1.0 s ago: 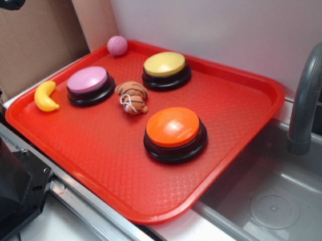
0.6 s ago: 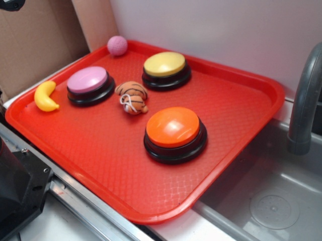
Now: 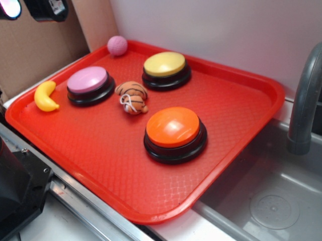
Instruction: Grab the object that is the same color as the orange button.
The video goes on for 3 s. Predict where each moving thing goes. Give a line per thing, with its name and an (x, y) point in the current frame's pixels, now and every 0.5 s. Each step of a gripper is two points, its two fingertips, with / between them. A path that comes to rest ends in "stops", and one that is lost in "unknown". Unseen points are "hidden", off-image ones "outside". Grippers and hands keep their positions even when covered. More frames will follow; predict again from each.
orange striped plush tiger: (132, 97) (132, 97) (132, 97) (132, 97) (125, 88) (116, 77) (111, 70)
robot gripper: (13, 17)/(40, 18) (50, 41)/(86, 38) (89, 69)/(123, 65) (113, 93)/(145, 90) (110, 91)/(139, 89) (103, 84)/(129, 83) (99, 79)/(123, 79)

